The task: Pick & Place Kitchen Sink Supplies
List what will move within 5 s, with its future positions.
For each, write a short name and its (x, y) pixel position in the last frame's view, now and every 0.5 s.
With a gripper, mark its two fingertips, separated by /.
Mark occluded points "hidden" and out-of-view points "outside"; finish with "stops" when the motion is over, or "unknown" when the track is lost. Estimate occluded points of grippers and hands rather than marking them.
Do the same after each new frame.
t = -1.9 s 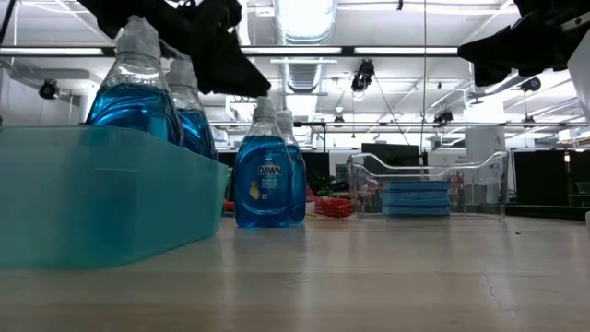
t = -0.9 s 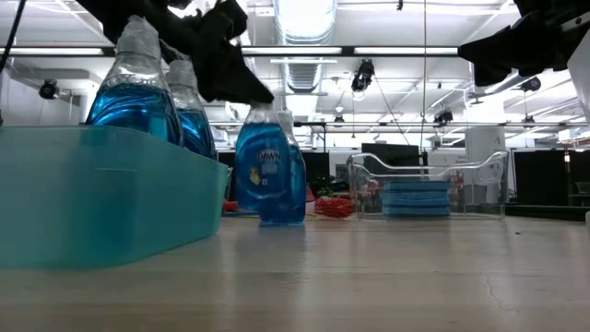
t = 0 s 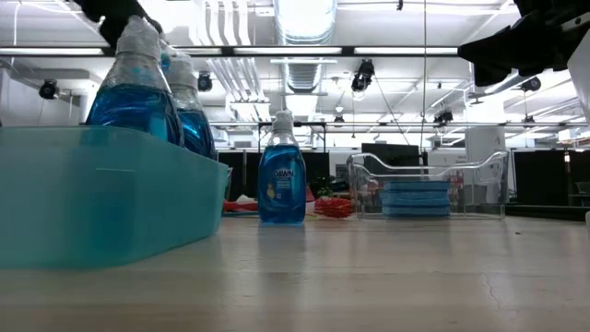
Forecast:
blue Dawn dish soap bottle: (141, 74) (63, 65) (29, 71) (28, 74) (67, 95) (105, 116) (106, 122) (107, 128) stops
blue Dawn dish soap bottle: (135, 136) (135, 136) (135, 136) (136, 137) (144, 139) (151, 141) stops
robot's left gripper: (163, 34)/(159, 23) (115, 14)/outside (74, 7)/outside outside outside (142, 2)/outside (150, 1)/outside outside outside (269, 51)/(268, 42) (286, 90)/(285, 84)

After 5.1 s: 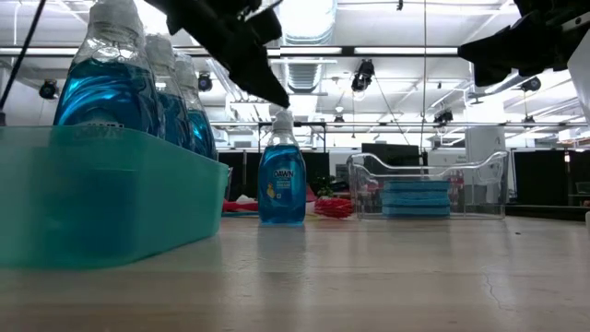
blue Dawn dish soap bottle: (282, 170) (282, 170) (282, 166) (270, 136) (226, 80) (147, 55) (64, 57) (45, 91) (62, 111) (81, 124) hidden
robot's left gripper: (286, 98)/(287, 93) (288, 125)/(287, 121) (289, 127)/(288, 124) (280, 96)/(280, 92) (225, 35)/(221, 26) (164, 25)/(158, 12) (112, 14)/outside (99, 63)/(88, 41) (103, 63)/(89, 44) (103, 67)/(87, 53) (111, 81)/(95, 67)

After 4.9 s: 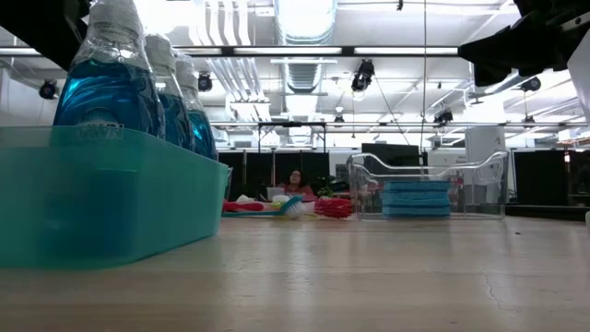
yellow-green dish brush: (261, 206) (261, 206) (261, 206) (261, 206) (261, 206) (261, 206) (261, 206) (261, 206) (262, 206) (266, 205) (267, 184)
robot's left gripper: (111, 81)/(96, 68) (109, 77)/(87, 57) (140, 16)/outside outside (250, 3)/outside (276, 69)/(288, 60) (276, 153)/(290, 151) (276, 180)/(291, 180) (275, 199)/(289, 200) (280, 199)/(284, 199) (274, 185)/(278, 185)

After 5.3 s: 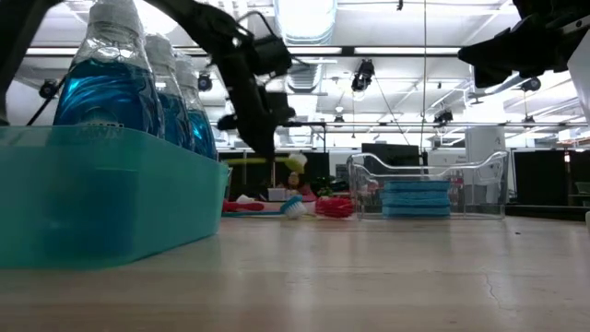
yellow-green dish brush: (264, 162) (224, 116) hidden hidden hidden hidden hidden hidden hidden hidden hidden
robot's left gripper: (270, 158)/(272, 158) (228, 110)/(231, 110) (186, 135)/(189, 135) (176, 171)/(179, 172) (170, 188)/(174, 188) (172, 186)/(177, 187) (195, 153)/(200, 153) (238, 121)/(240, 118) (270, 137)/(269, 133) (292, 172)/(293, 173) (296, 197)/(299, 201)

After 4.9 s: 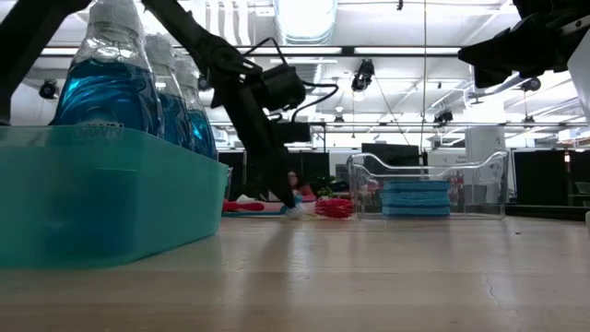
blue dish brush: (265, 210) (263, 210) (257, 182) (246, 136) (236, 89) (203, 124) hidden hidden hidden hidden hidden
robot's left gripper: (295, 196)/(296, 200) (294, 206)/(297, 209) (291, 193)/(292, 194) (300, 147)/(301, 147) (257, 66)/(258, 65) (210, 97)/(213, 96) (200, 138)/(204, 137) (190, 158)/(194, 157) (189, 154)/(200, 152) (228, 111)/(235, 107) (266, 121)/(269, 116)

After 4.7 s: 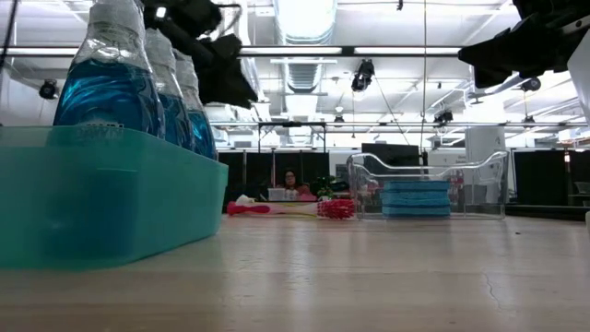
yellow-green dish brush: (275, 207) (275, 207) (275, 207) (272, 207) (266, 202) (258, 147) hidden hidden hidden hidden hidden
robot's left gripper: (247, 103)/(252, 96) (274, 137)/(278, 135) (285, 185)/(290, 186) (282, 206)/(285, 209) (283, 203)/(283, 203) (279, 151)/(279, 151) (231, 103)/(231, 103) (196, 144)/(197, 145) (180, 172)/(182, 172) (194, 152)/(197, 153) (243, 119)/(246, 118)

